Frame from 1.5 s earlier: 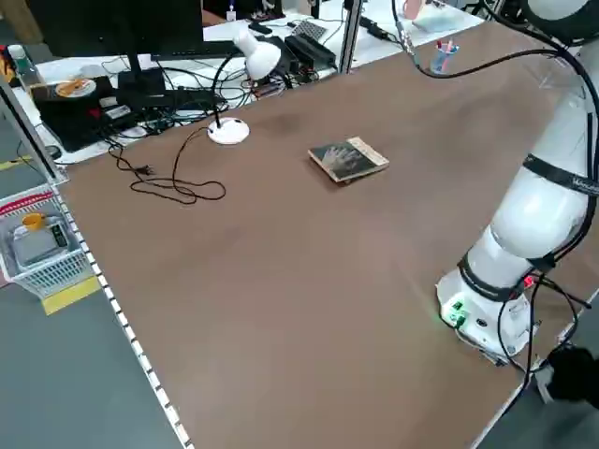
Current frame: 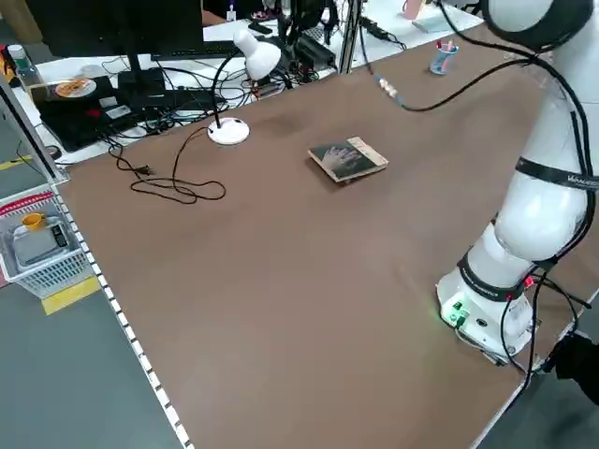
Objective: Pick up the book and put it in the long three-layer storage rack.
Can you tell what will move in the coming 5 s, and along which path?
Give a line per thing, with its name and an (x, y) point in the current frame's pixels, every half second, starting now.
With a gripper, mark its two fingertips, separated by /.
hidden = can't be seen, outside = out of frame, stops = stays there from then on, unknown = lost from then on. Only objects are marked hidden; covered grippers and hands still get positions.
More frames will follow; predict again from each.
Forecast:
black two-finger gripper: (293, 50)/(328, 42) (300, 81)/(332, 70) (307, 113)/(336, 98) (310, 138)/(337, 120) (307, 153)/(334, 133) (304, 167)/(330, 147) (303, 163)/(329, 144) (302, 158)/(327, 141) (304, 159)/(328, 140) (306, 161)/(329, 142) (308, 163)/(330, 145)

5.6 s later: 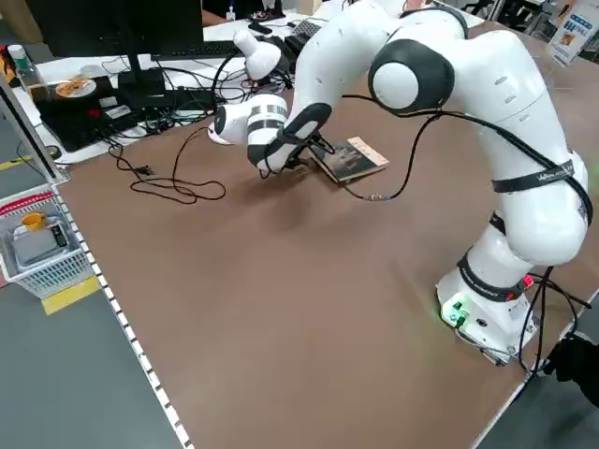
black two-finger gripper: (310, 166)/(331, 148) (312, 166)/(332, 148) (314, 166)/(333, 149) (317, 166)/(333, 149) (318, 166)/(333, 149) stops

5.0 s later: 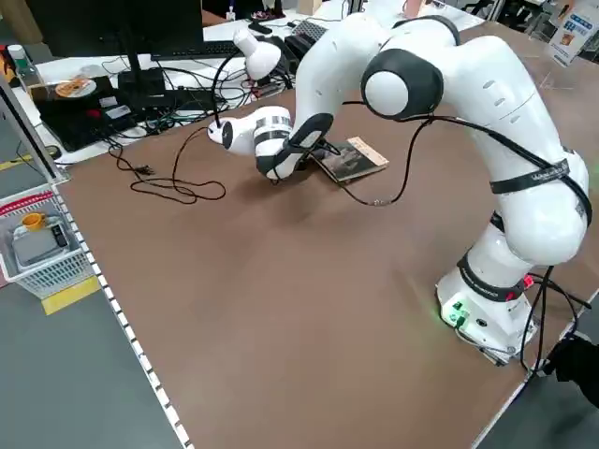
dark-covered book: (348, 160) (348, 160) (349, 160) (350, 160) (352, 160) (354, 157) (356, 151) (359, 144) (373, 123) hidden hidden
black two-finger gripper: (322, 166)/(333, 150) (322, 166)/(333, 150) (322, 166)/(333, 150) (324, 165)/(332, 152) (326, 164)/(332, 154) (328, 159)/(332, 152) (330, 149)/(334, 142) (333, 139)/(337, 133) (345, 115)/(349, 110) (363, 93)/(366, 87) (383, 73)/(386, 68)

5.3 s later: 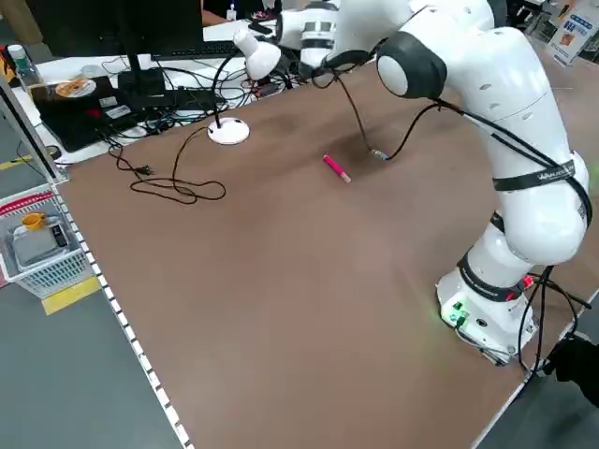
black two-finger gripper: (395, 62)/(398, 56) (418, 54)/(421, 48) (441, 46)/(444, 40) (452, 46)/(455, 40) (461, 48)/(463, 43) (469, 51)/(472, 45) (472, 50)/(475, 44) (474, 48)/(476, 42) (484, 48)/(487, 43) stops

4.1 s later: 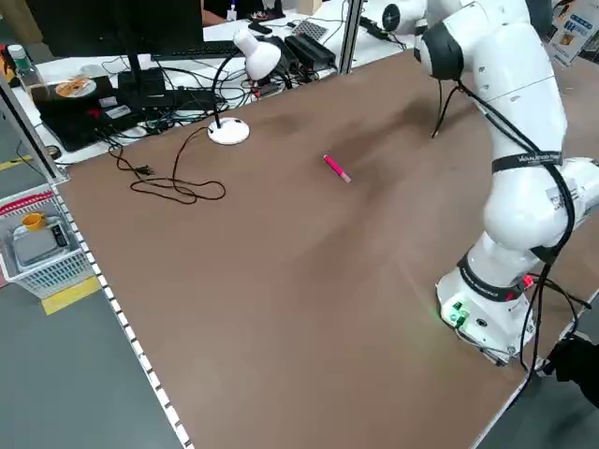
black two-finger gripper: (486, 49)/(489, 43) (486, 49)/(489, 43) (486, 49)/(489, 43) (486, 49)/(489, 43) (488, 48)/(491, 43) (489, 48)/(493, 42) (488, 51)/(495, 39) (486, 53)/(496, 36) (485, 53)/(494, 36) (478, 54)/(489, 36) (466, 55)/(480, 38)

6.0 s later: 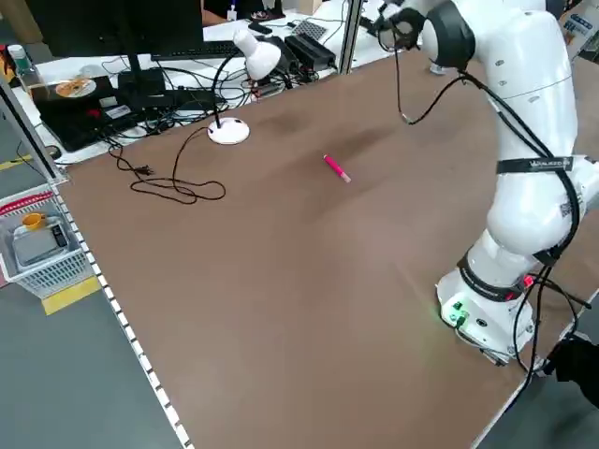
black two-finger gripper: (433, 54)/(454, 39) (425, 49)/(447, 38) (418, 43)/(441, 36) (403, 41)/(428, 36) (380, 42)/(407, 37) (357, 43)/(385, 39) (341, 43)/(370, 38) (335, 42)/(365, 34) (332, 41)/(362, 31) stops

